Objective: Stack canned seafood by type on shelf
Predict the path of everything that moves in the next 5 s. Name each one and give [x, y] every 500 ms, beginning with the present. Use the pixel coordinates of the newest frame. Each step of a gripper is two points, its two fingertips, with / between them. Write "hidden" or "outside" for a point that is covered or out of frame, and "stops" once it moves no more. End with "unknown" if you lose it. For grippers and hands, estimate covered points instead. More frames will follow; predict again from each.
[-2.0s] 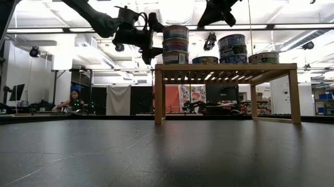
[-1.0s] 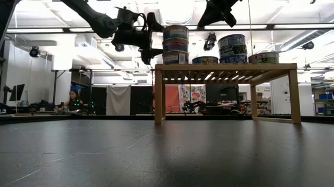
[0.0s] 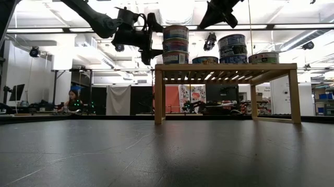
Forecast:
left gripper: [169, 32]/[168, 51] [169, 32]/[168, 51] [170, 31]/[168, 50] [171, 28]/[169, 49] [172, 27]/[170, 47] [172, 26]/[170, 46] [173, 25]/[170, 44] [173, 24]/[170, 43] [172, 24]/[170, 45] [171, 22]/[169, 44] [170, 21]/[169, 44]

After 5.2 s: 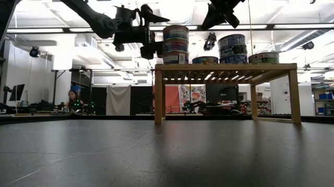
left gripper: [170, 20]/[169, 44] [170, 20]/[169, 44] [170, 20]/[169, 44] [170, 20]/[169, 44] [170, 20]/[169, 44] [170, 20]/[169, 44] [170, 20]/[169, 44] [170, 18]/[169, 42] [170, 18]/[168, 40] [162, 13]/[156, 20] [153, 9]/[144, 0]
right gripper: [201, 28]/[204, 30] [201, 28]/[204, 30] [192, 22]/[194, 24] [182, 21]/[184, 24] [176, 28]/[178, 30] [173, 32]/[175, 34] [172, 36]/[174, 38] [173, 38]/[175, 40] [175, 40]/[177, 42] [181, 25]/[183, 27] [186, 9]/[187, 12]

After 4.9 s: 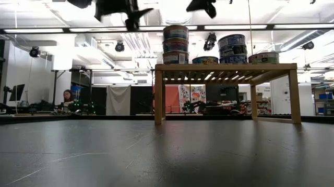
left gripper: [153, 9]/[144, 0] outside outside outside outside [76, 0]/[86, 19] [89, 36]/[90, 50] [90, 43]/[92, 57] [91, 46]/[93, 60] [92, 48]/[93, 61] [92, 49]/[93, 62]
right gripper: [186, 9]/[187, 12] outside outside outside [269, 0]/[272, 0] [275, 5]/[275, 8] [273, 9]/[273, 12] [272, 10]/[272, 13] [272, 10]/[272, 13] [277, 6]/[277, 9] [284, 0]/[284, 3]

